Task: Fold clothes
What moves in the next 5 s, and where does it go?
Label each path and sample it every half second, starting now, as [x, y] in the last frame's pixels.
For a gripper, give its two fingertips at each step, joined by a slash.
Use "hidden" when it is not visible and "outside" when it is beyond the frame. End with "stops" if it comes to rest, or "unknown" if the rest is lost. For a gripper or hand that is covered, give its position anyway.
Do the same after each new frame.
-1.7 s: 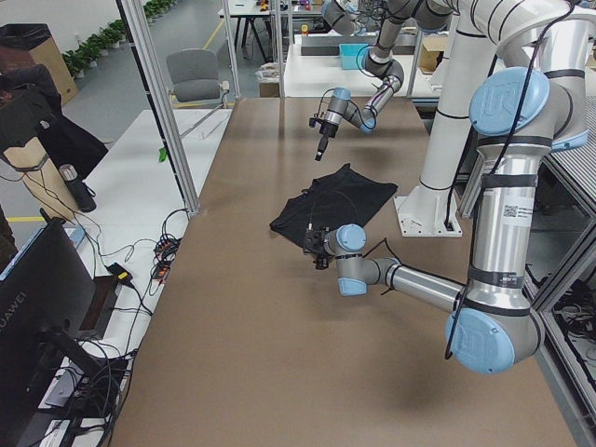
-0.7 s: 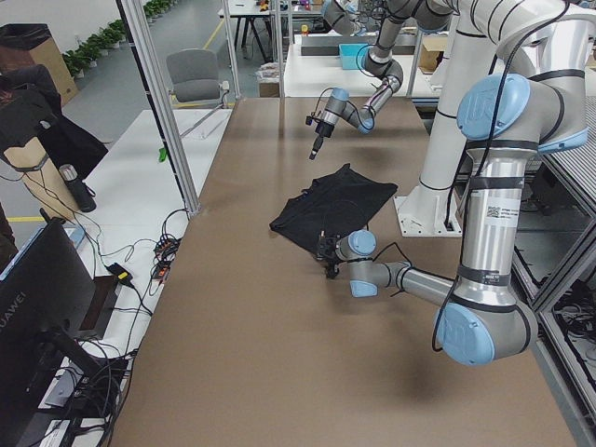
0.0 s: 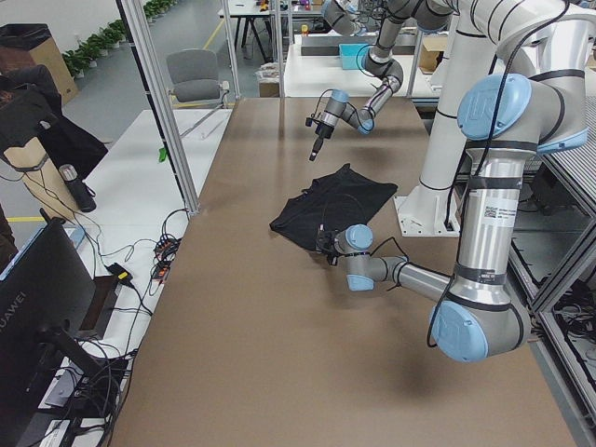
black T-shirt: [332, 208] [327, 208] [323, 208] [314, 210] [304, 212] stops
left gripper: [330, 264]/[334, 264] [310, 251]/[314, 252] [291, 237]/[294, 239] [268, 227]/[272, 229] [246, 217]/[250, 219] [239, 218]/[242, 218] [233, 220]/[236, 218] [232, 231]/[236, 229] [232, 241]/[233, 237] [233, 247]/[231, 242] [234, 247]/[231, 242]
right gripper: [309, 159]/[313, 160] [309, 160]/[313, 161] [309, 160]/[313, 161] [310, 160]/[313, 161] [310, 160]/[314, 161] [311, 164]/[315, 165] [311, 168]/[315, 170] [301, 178]/[304, 179] [293, 186]/[297, 187] [290, 192]/[295, 193] [292, 196]/[298, 198]

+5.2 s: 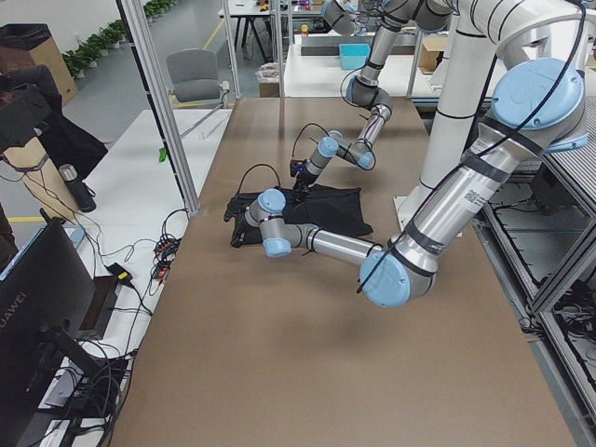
right gripper: [293, 198]/[299, 200] [293, 199]/[298, 201] [292, 199]/[297, 201] [290, 198]/[295, 199] [292, 198]/[297, 200] [292, 197]/[297, 199] [292, 196]/[296, 197] [288, 191]/[292, 192] [284, 185]/[287, 186] stops

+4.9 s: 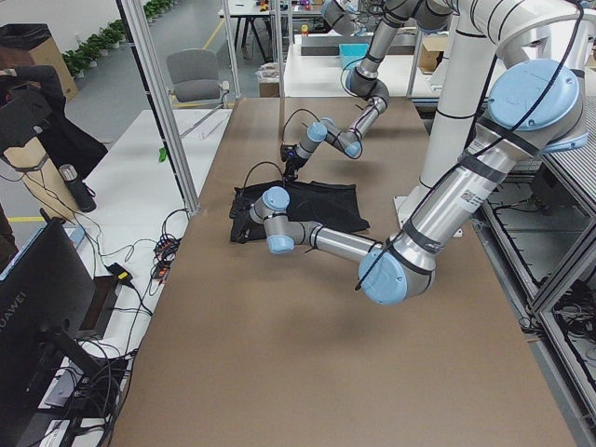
right gripper: [284, 183]/[288, 184] [284, 183]/[288, 184] [282, 178]/[285, 179] [279, 173]/[283, 174] [277, 168]/[280, 169] [274, 174]/[278, 175] [273, 179]/[277, 180] [274, 184]/[278, 184] [275, 187]/[279, 188] [276, 184]/[280, 185] [280, 182]/[283, 183]

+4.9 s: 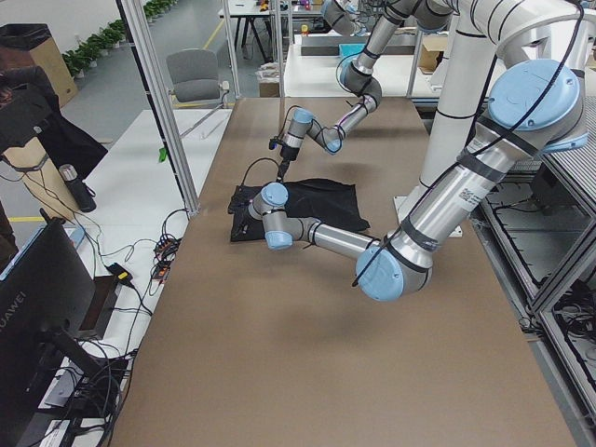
left gripper: [238, 236]/[237, 233] [238, 236]/[237, 233] [238, 236]/[237, 233] [238, 236]/[237, 233] [238, 236]/[237, 233] [238, 239]/[236, 236] [238, 245]/[235, 240] [238, 247]/[235, 243] [238, 248]/[235, 244] [241, 246]/[238, 243] [256, 234]/[253, 230]
right gripper: [277, 182]/[280, 183] [290, 184]/[293, 185] [302, 186]/[306, 187] [309, 182]/[312, 183] [315, 178]/[319, 179] [325, 179]/[329, 180] [338, 183]/[341, 184] [341, 187]/[345, 188] stops

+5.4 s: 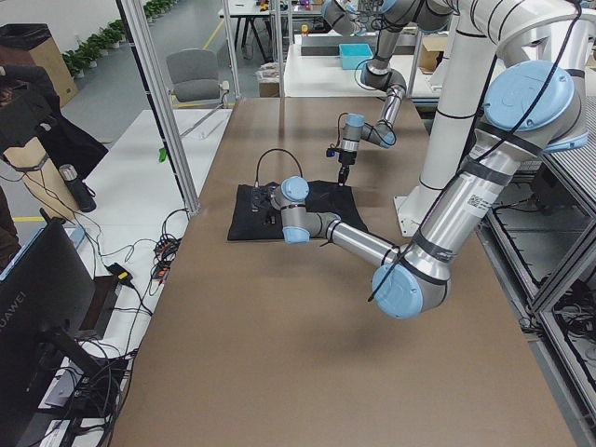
black T-shirt: [296, 210] [295, 210] [294, 210] [293, 210] [293, 210] [293, 210] [294, 209] [302, 206] [309, 205] stops
left gripper: [266, 225]/[264, 222] [309, 236]/[306, 231] [338, 239]/[335, 235] [358, 238]/[354, 234] [363, 238]/[359, 235] [366, 238]/[363, 236] [370, 232]/[367, 229] [373, 219]/[370, 217] [372, 209]/[370, 207] [366, 205]/[364, 203] [345, 203]/[343, 201]
right gripper: [338, 187]/[342, 188] [335, 185]/[338, 186] [333, 184]/[337, 185] [333, 184]/[336, 185] [332, 184]/[335, 185] [331, 183]/[334, 184] [331, 183]/[334, 184] [345, 175]/[348, 176] [355, 170]/[358, 171] [359, 170]/[362, 171] [347, 170]/[350, 171]

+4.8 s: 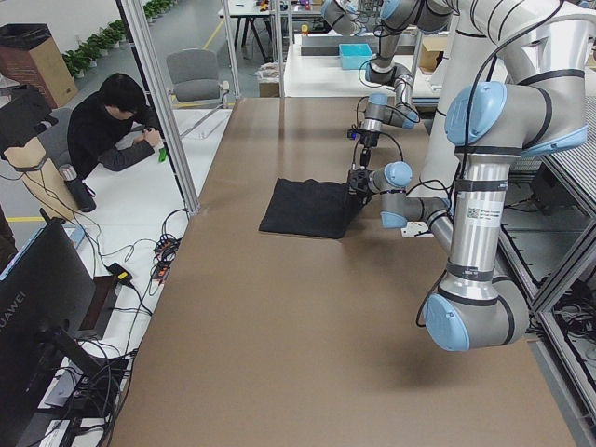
black T-shirt: [316, 205] [306, 204] [302, 204] [299, 205] stops
left gripper: [363, 203]/[361, 201] [326, 202]/[324, 200] [306, 204]/[304, 202] [291, 206]/[289, 204] [279, 208]/[278, 206] [273, 210]/[271, 208] [267, 213]/[265, 210] [264, 216]/[262, 213] [264, 218]/[262, 215] stops
right gripper: [361, 170]/[364, 171] [331, 170]/[334, 171] [317, 171]/[320, 172] [307, 171]/[310, 172] [300, 170]/[303, 171] [298, 169]/[301, 169] [295, 167]/[298, 168] [289, 169]/[293, 170] [281, 175]/[285, 176] [273, 181]/[277, 182] [260, 165]/[264, 166]

